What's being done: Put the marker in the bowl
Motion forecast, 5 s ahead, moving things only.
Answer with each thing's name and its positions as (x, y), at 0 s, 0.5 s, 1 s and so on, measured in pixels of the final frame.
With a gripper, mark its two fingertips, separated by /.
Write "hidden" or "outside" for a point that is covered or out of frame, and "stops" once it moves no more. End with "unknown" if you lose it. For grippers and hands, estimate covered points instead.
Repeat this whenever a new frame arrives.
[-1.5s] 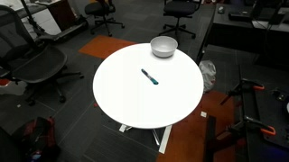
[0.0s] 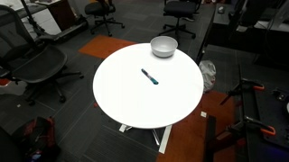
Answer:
gripper: (230, 28)/(233, 39) (209, 43)/(203, 54) (188, 55)/(177, 66) (174, 57)/(160, 67) (165, 61)/(152, 70) (162, 65)/(149, 74) (159, 69)/(146, 76) (157, 70)/(144, 77) (156, 71)/(144, 78) (153, 74)/(147, 77) (151, 75)/(148, 77)

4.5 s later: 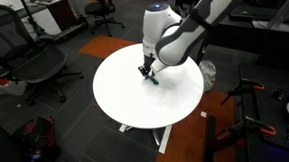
teal marker: (150, 77) (149, 76) (151, 66) (154, 51) (158, 36) (162, 30) (166, 31) (166, 36) (161, 48) stops
gripper: (153, 74)/(147, 78) (151, 75)/(148, 77) (145, 69)/(143, 70) (147, 49)/(145, 51) (155, 32)/(152, 33) (161, 27)/(159, 28) (166, 29)/(163, 31) (167, 35)/(165, 37) (167, 37)/(161, 40) (167, 29)/(155, 35) (169, 19)/(157, 24)

